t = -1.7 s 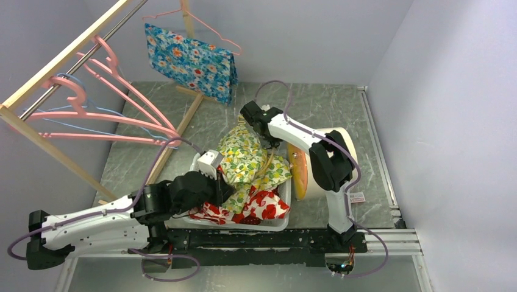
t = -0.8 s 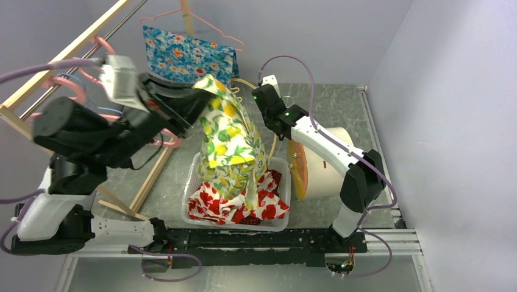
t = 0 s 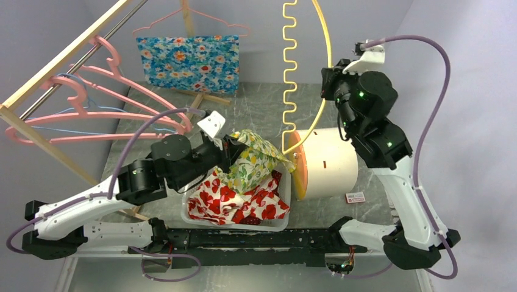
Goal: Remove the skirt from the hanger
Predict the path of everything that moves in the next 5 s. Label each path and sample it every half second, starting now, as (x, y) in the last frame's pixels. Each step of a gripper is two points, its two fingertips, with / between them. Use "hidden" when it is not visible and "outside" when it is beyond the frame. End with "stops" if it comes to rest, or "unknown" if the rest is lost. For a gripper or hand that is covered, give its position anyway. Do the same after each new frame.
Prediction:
lemon print skirt: (252, 161) (234, 166) (224, 188) (234, 192) stops
yellow wavy hanger: (304, 69) (297, 75) (292, 77) (300, 80) (288, 95) (287, 107) (277, 124) (262, 135) (257, 134) (247, 125) (216, 111)
robot's left gripper: (247, 143)/(247, 143) (225, 140)/(225, 140) (237, 149)/(237, 150) (254, 171)/(255, 171) (249, 190)/(257, 194) (245, 172)/(264, 185) (245, 170)/(258, 186) (257, 158)/(268, 167) (271, 151)/(272, 152) (263, 145)/(264, 146) (240, 130)/(240, 130)
robot's right gripper: (325, 69)/(325, 69) (317, 77)/(317, 77) (313, 80)/(313, 80) (320, 83)/(321, 83) (310, 94)/(310, 94) (311, 103)/(312, 102) (301, 115)/(302, 115) (280, 123)/(280, 123) (277, 126)/(277, 125) (274, 132)/(294, 122) (276, 153)/(284, 142)

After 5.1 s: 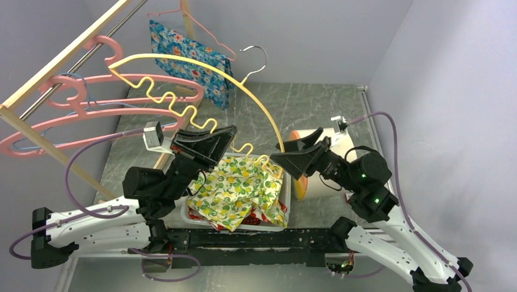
yellow wavy hanger: (206, 106) (209, 102) (243, 91) (253, 86) (216, 98) (164, 75) (147, 77) (139, 79) (131, 81) (131, 80) (133, 77)
robot's left gripper: (234, 127)/(234, 128) (229, 126)/(229, 127) (240, 137)/(249, 147) (239, 163)/(250, 174) (237, 177)/(246, 190) (233, 179)/(242, 192) (233, 180)/(243, 192) (233, 178)/(242, 190) (232, 178)/(242, 190) (237, 175)/(249, 186) (250, 159)/(264, 172)
robot's right gripper: (271, 154)/(276, 144) (266, 149)/(266, 149) (285, 132)/(286, 131) (290, 121)/(292, 120) (250, 113)/(251, 112) (214, 94)/(214, 93) (201, 91)/(201, 90) (193, 91)/(194, 90) (187, 95)/(188, 94) (193, 102)/(205, 90) (242, 103)/(263, 91)

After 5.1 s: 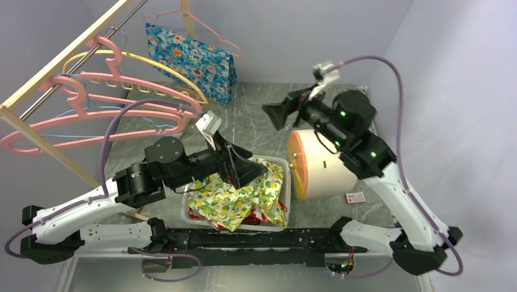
yellow wavy hanger: (134, 77) (132, 74) (129, 72) (132, 75) (131, 74) (131, 75) (133, 72) (135, 71) (139, 73) stops
blue floral skirt: (192, 63) (192, 63) (191, 63) (191, 63) (191, 63) (189, 61) (185, 46) (203, 59) (237, 81) (277, 100) (268, 102)
thin pink wire hanger: (191, 29) (191, 29) (191, 29) (191, 29) (191, 29) (189, 26) (187, 16) (209, 27) (242, 47) (274, 65) (273, 67)
robot's left gripper: (252, 154)/(266, 168) (259, 111)/(282, 129) (234, 53)/(264, 61) (225, 40)/(245, 39) (215, 31)/(233, 28) (214, 28)/(224, 26) (218, 29)/(219, 29) (223, 33)/(224, 33) (259, 68)/(260, 68) (266, 84)/(267, 84) (263, 86)/(264, 86)
robot's right gripper: (264, 104)/(287, 93) (297, 111)/(325, 104) (307, 113)/(335, 107) (306, 115)/(333, 109) (310, 116)/(337, 110) (313, 115)/(340, 110) (317, 115)/(344, 110) (310, 115)/(337, 109) (271, 118)/(295, 109) (256, 110)/(268, 105) (251, 112)/(262, 108)

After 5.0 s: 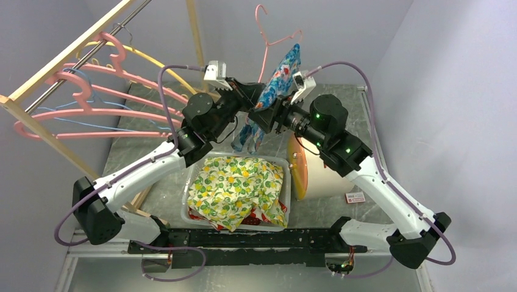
yellow wavy hanger: (141, 74) (143, 77) (145, 79) (145, 80) (145, 81) (145, 83) (144, 85) (146, 84) (146, 83) (144, 82) (142, 81)
blue floral skirt: (267, 102) (276, 119) (273, 134) (276, 135) (286, 126) (289, 131) (292, 136) (293, 136) (293, 149) (267, 159) (207, 151)
thin pink wire hanger: (273, 67) (277, 81) (280, 91) (286, 92) (296, 89) (304, 97) (306, 103) (306, 104) (307, 121) (308, 139) (311, 142)
robot's left gripper: (264, 86)/(265, 86) (268, 95)/(269, 95) (272, 111)/(273, 111) (250, 107)/(265, 118) (242, 132)/(254, 145) (254, 154)/(271, 170) (277, 164)/(299, 185) (288, 156)/(309, 174) (296, 150)/(297, 150) (244, 93)/(245, 93) (206, 80)/(207, 81)
robot's right gripper: (252, 111)/(263, 108) (273, 62)/(295, 62) (268, 58)/(284, 54) (277, 57)/(277, 57) (293, 29)/(294, 29) (295, 29)/(295, 29) (301, 31)/(301, 31) (306, 31)/(306, 31) (309, 41)/(309, 41) (293, 84)/(293, 84) (306, 83)/(306, 83)

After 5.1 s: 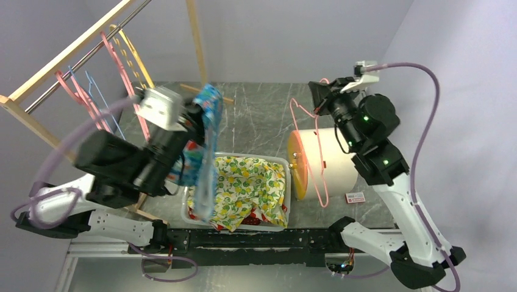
blue floral skirt: (198, 149) (265, 171) (251, 184) (252, 183) (252, 183) (250, 187) stops
thin pink wire hanger: (312, 143) (321, 145) (320, 147) (319, 148) (317, 149) (317, 150) (317, 151) (315, 153) (307, 154) (297, 159) (289, 169)
robot's left gripper: (216, 94)/(217, 94) (244, 139)/(245, 140) (221, 180)/(222, 180) (216, 189)/(226, 190) (218, 185)/(238, 190) (241, 180)/(253, 189) (259, 193)/(269, 198) (256, 193)/(271, 199) (268, 170)/(281, 184) (255, 151)/(268, 167) (265, 156)/(275, 170)
robot's right gripper: (311, 81)/(311, 81) (330, 77)/(330, 77) (326, 79)/(326, 79) (319, 81)/(319, 81) (319, 83)/(319, 83) (319, 84)/(319, 84) (319, 86)/(319, 86) (316, 88)/(316, 88) (290, 95)/(290, 95) (258, 117)/(258, 117) (253, 137)/(253, 137)

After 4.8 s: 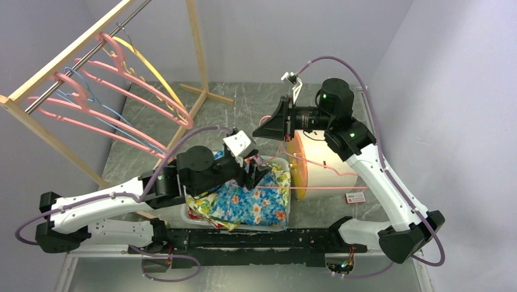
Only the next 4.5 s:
thin pink wire hanger: (292, 167) (284, 173) (268, 172) (256, 174) (250, 161) (241, 121) (231, 80) (191, 52) (164, 46) (159, 51)
robot's left gripper: (258, 152)/(271, 168) (274, 165)/(275, 167) (258, 165)/(259, 166) (241, 165)/(242, 166) (241, 168)/(242, 170) (236, 156)/(251, 183) (238, 165)/(250, 191) (233, 168)/(246, 194) stops
robot's right gripper: (253, 133)/(253, 133) (254, 140)/(254, 140) (274, 151)/(289, 139) (296, 178)/(303, 167) (296, 182)/(296, 182) (307, 156)/(307, 156) (256, 97)/(256, 97) (216, 68)/(216, 68) (193, 65)/(193, 65) (188, 71)/(188, 71)

